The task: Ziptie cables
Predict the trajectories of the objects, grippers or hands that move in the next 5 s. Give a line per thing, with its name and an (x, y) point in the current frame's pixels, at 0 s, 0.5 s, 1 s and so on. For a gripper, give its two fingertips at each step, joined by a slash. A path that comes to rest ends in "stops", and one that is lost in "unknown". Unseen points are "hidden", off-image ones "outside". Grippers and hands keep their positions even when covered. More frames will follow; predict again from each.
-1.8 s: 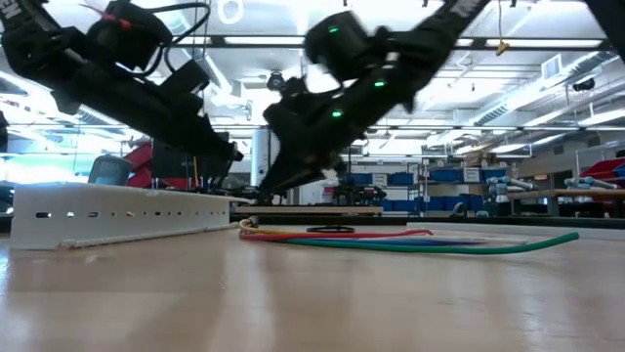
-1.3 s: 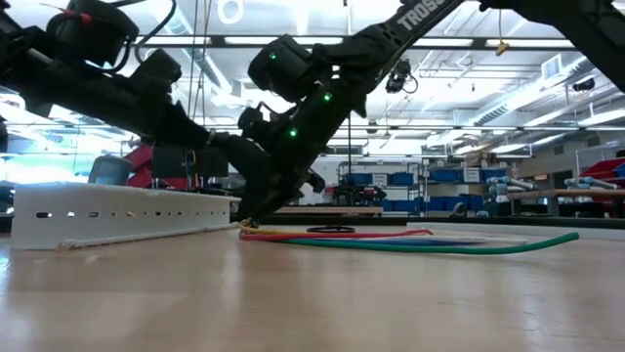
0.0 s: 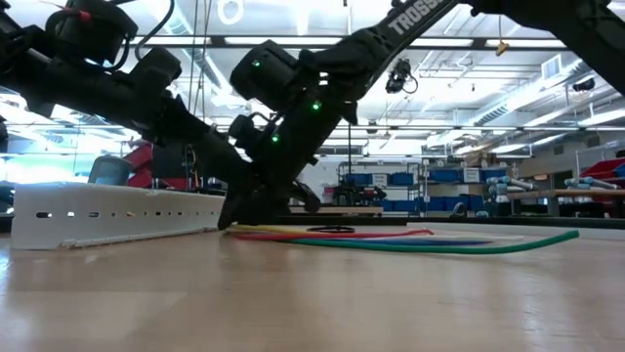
bundle of colored cables: (389, 240) (385, 241) (410, 236) (451, 243) (459, 244) (458, 244) (457, 244) (456, 244) (469, 246) (492, 245) (501, 239)
black zip tie: (199, 164) (196, 164) (197, 163) (235, 164) (269, 168) (271, 171) (266, 173) (259, 178) (253, 186) (263, 188) (290, 188)
black zip tie loop: (330, 230) (330, 230) (330, 230) (324, 231) (322, 231) (317, 230) (311, 230) (300, 229) (289, 228) stops
robot's left gripper: (225, 139)/(225, 139) (224, 140)/(224, 140) (221, 146)/(221, 146) (256, 146)/(256, 146) (296, 154)/(296, 154) (296, 156)/(296, 156) (294, 161)/(294, 161) (293, 163)/(293, 163) (289, 170)/(289, 170) (281, 179)/(281, 179) (291, 168)/(291, 168)
robot's right gripper: (234, 248)/(247, 251) (241, 246)/(242, 246) (299, 198)/(299, 198) (357, 187)/(357, 187) (378, 187)/(378, 187) (349, 195)/(361, 203) (325, 217)/(340, 223) (314, 230)/(331, 234) (337, 256)/(338, 256) (374, 223)/(374, 223) (373, 210)/(373, 210)

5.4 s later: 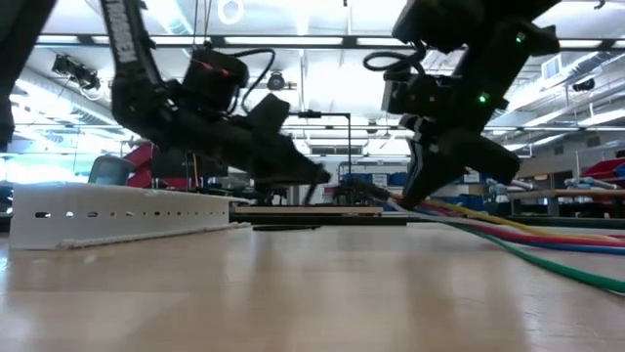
bundle of colored cables: (508, 235) (494, 233) (484, 234) (477, 237) (470, 240) stops
black zip tie: (312, 188) (339, 189) (349, 191) (349, 193) (349, 195) (362, 196) (372, 195) (376, 193) (377, 196) stops
robot's left gripper: (332, 178)/(332, 178) (369, 170)/(369, 170) (374, 171)/(374, 171) (369, 186)/(370, 186) (377, 173)/(377, 173) (395, 175)/(395, 175) (401, 169)/(401, 169) (405, 165)/(405, 165) (402, 171)/(402, 172) stops
robot's right gripper: (403, 203)/(403, 203) (375, 197)/(375, 197) (355, 184)/(350, 179) (402, 216)/(395, 210) (406, 203)/(400, 198) (418, 130)/(415, 129) (448, 177)/(448, 176) (442, 146)/(444, 154) (411, 138)/(411, 150) (381, 152)/(381, 164) (379, 153)/(379, 154)

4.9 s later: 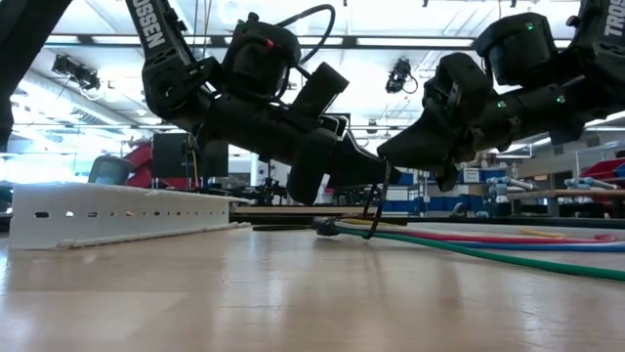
black zip tie: (376, 199) (374, 194) (364, 194) (363, 186) (361, 186) (359, 186) (356, 184) (356, 182) (357, 179) (360, 178) (362, 161)
robot's left gripper: (400, 176)/(400, 176) (396, 180)/(397, 181) (366, 181)/(367, 186) (354, 142)/(356, 136) (352, 144)/(355, 134) (368, 157)/(372, 147) (363, 161)/(368, 154) (363, 158)/(368, 153) (362, 162)/(364, 159) (364, 158)/(364, 158) (360, 168)/(361, 167)
robot's right gripper: (379, 152)/(379, 157) (381, 158)/(381, 158) (383, 163)/(383, 163) (375, 138)/(375, 138) (371, 147)/(371, 147) (369, 147)/(369, 147) (367, 145)/(367, 145) (367, 142)/(367, 142) (363, 133)/(363, 133) (361, 124)/(361, 124) (354, 99)/(354, 99)

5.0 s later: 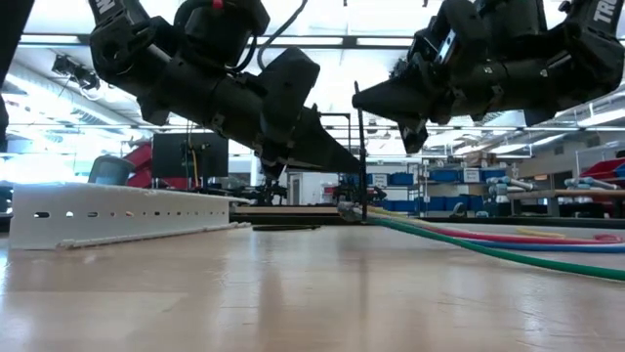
black zip tie: (362, 161) (364, 178) (364, 182) (364, 183) (364, 184) (364, 183) (364, 182) (364, 182) (364, 182) (362, 182) (360, 188)
robot's left gripper: (360, 168)/(361, 167) (355, 175)/(355, 174) (362, 155)/(362, 154) (363, 154)/(369, 147) (391, 169)/(399, 162) (392, 168)/(394, 167) (393, 165)/(394, 165) (394, 165)/(394, 165) (394, 165)/(394, 164) (391, 172)/(392, 172) (391, 188)/(392, 188)
robot's right gripper: (354, 99)/(354, 99) (359, 123)/(359, 123) (362, 135)/(362, 135) (361, 131)/(361, 131) (361, 131)/(361, 131) (360, 119)/(360, 119) (359, 118)/(359, 118) (360, 117)/(360, 117) (357, 111)/(357, 111) (355, 115)/(355, 115) (374, 155)/(374, 155)

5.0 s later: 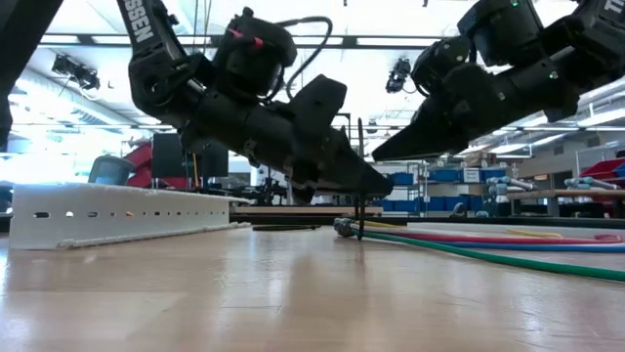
black zip tie: (360, 188) (356, 183) (355, 181) (353, 184) (353, 183) (353, 180) (353, 183) (360, 190) (369, 186) (372, 173) (365, 184)
robot's left gripper: (391, 188)/(392, 188) (394, 178)/(394, 178) (395, 174)/(396, 173) (391, 184)/(391, 184) (390, 186)/(391, 185) (394, 176)/(394, 175) (390, 182)/(390, 181) (379, 232)/(379, 231) (400, 198)/(400, 197) (407, 179)/(407, 178) (386, 200)/(387, 199)
robot's right gripper: (374, 155)/(374, 155) (361, 141)/(360, 145) (353, 133)/(352, 139) (362, 154)/(360, 160) (350, 141)/(350, 144) (347, 136)/(347, 137) (356, 142)/(356, 142) (369, 133)/(369, 133) (381, 108)/(381, 108) (388, 134)/(389, 134) (407, 154)/(409, 155)

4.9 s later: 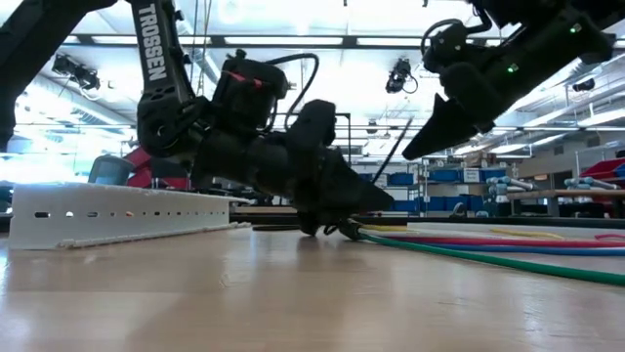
bundle of colored cables: (483, 246) (483, 246) (480, 246) (478, 245) (470, 239) (459, 234) (455, 240) stops
black zip tie: (369, 186) (348, 177) (337, 172) (337, 162) (340, 158) (337, 158) (342, 163) (348, 164) (347, 166) (345, 171) (342, 175)
robot's left gripper: (391, 206)/(392, 204) (371, 171)/(371, 169) (357, 163)/(357, 161) (357, 157)/(357, 155) (363, 142)/(362, 139) (372, 136)/(372, 134) (373, 154)/(373, 151) (373, 158)/(372, 155) (373, 157)/(373, 155) (375, 157)/(375, 155) (374, 163)/(375, 161)
robot's right gripper: (404, 153)/(406, 154) (397, 185)/(398, 190) (373, 236)/(375, 235) (376, 252)/(377, 251) (361, 223)/(361, 223) (331, 201)/(332, 201) (355, 192)/(355, 195) (392, 180)/(393, 180) (400, 144)/(402, 155) (348, 141)/(350, 149) (349, 153)/(349, 153)

